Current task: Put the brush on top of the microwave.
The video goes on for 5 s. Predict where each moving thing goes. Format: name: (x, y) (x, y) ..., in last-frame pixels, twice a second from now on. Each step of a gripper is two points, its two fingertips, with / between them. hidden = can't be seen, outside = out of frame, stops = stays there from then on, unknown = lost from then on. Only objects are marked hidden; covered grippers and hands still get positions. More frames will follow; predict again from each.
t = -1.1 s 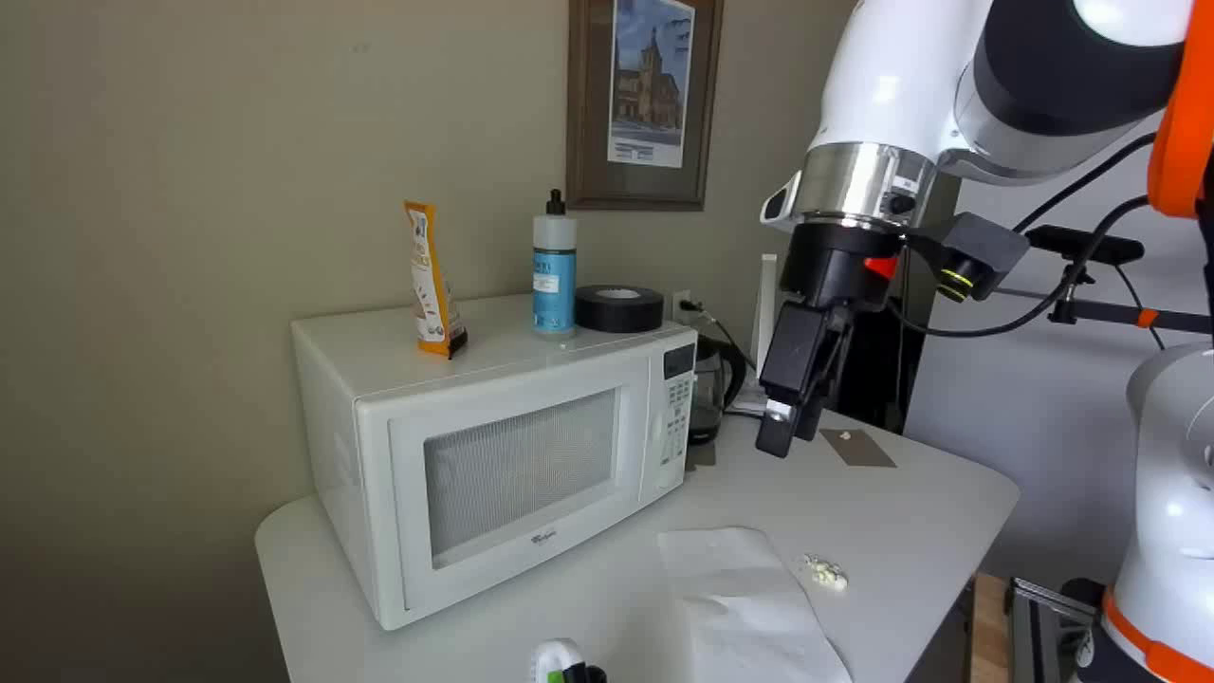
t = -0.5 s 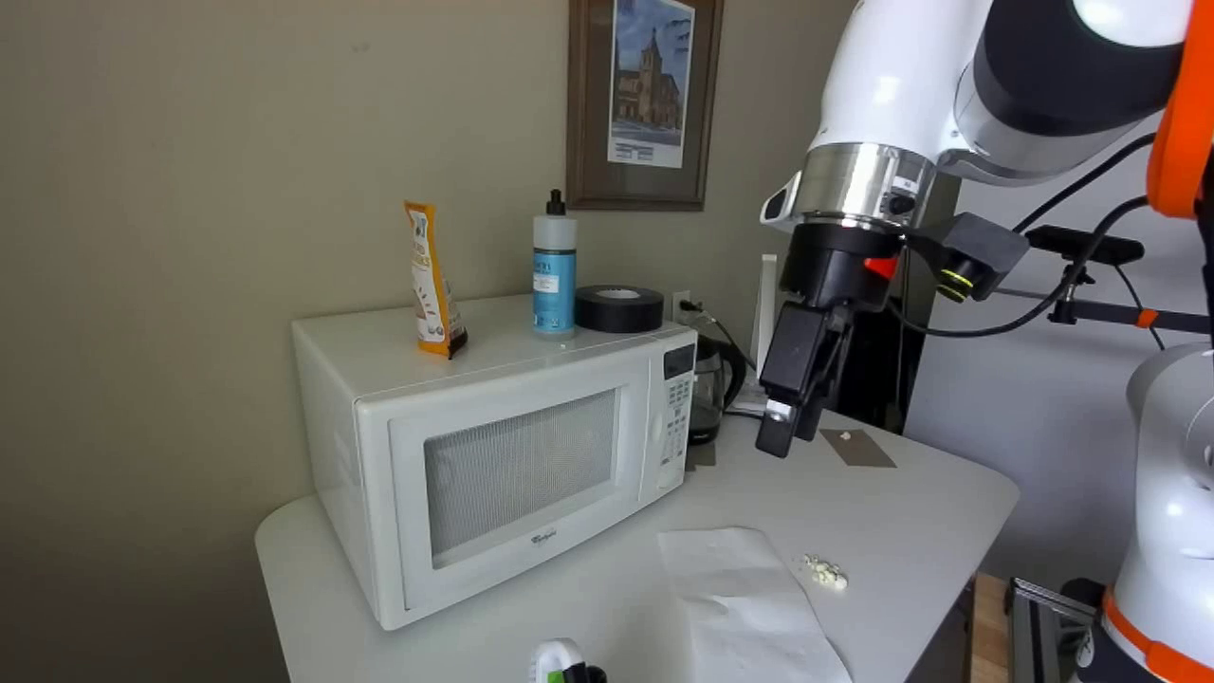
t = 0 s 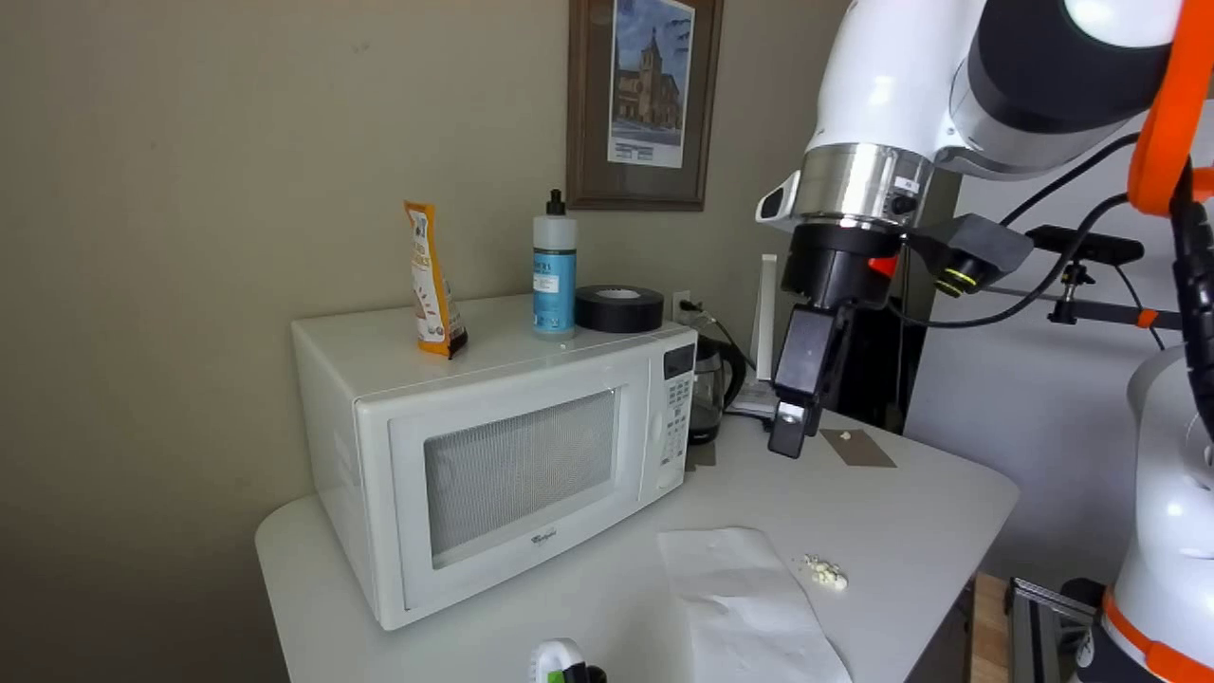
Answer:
white and green scrub brush: (556, 668) (556, 668) (556, 668) (556, 668) (556, 668) (556, 668) (556, 669) (555, 671) (544, 656) (531, 621) (509, 501)
gripper: (800, 434)/(783, 454) (764, 428)/(773, 455) (725, 440)/(742, 469) (712, 451)/(708, 475) (638, 579)/(584, 617) (625, 620)/(557, 655) (609, 647)/(531, 663) outside outside (563, 627)/(539, 630) (536, 488)/(514, 480)

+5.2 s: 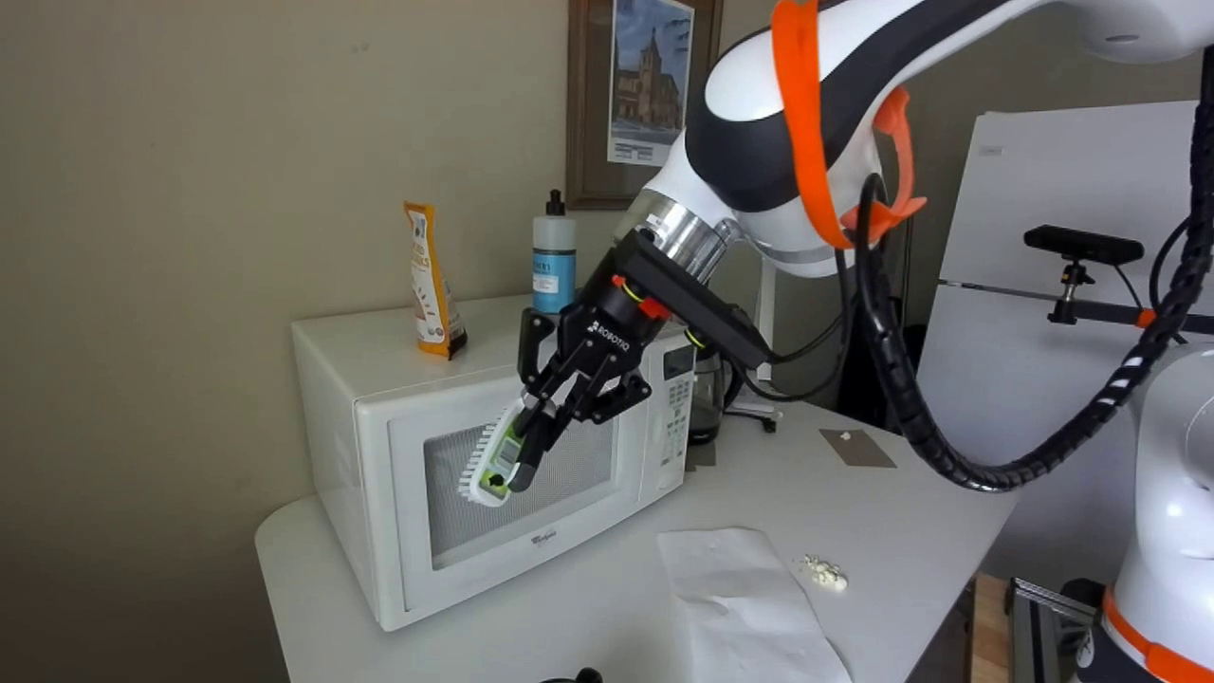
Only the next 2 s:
white and green scrub brush: (501, 453) (486, 386) (492, 294) (503, 303) (487, 326)
gripper: (540, 446)/(519, 436) (510, 375)/(491, 359) (522, 295)/(511, 279) (526, 305)/(518, 291) (499, 325)/(490, 309)

